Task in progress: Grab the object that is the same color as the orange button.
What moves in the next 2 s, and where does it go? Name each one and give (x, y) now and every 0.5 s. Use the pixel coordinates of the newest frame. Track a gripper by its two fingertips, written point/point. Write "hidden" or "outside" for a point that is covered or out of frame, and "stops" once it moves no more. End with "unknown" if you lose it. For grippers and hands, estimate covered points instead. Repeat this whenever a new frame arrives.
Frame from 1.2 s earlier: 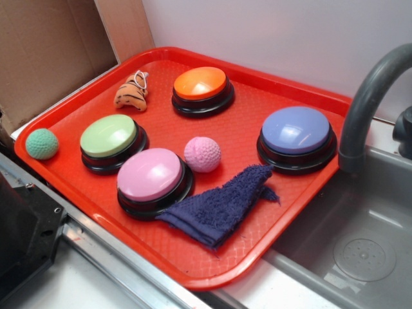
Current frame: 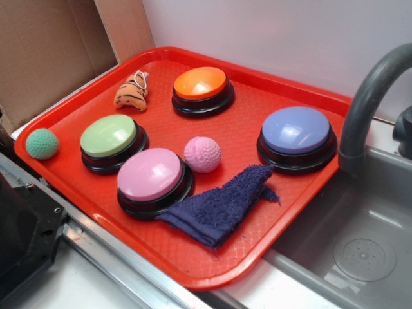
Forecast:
robot's right gripper: outside outside (108, 46)/(142, 52) (121, 80)/(153, 88) (112, 90)/(143, 100)

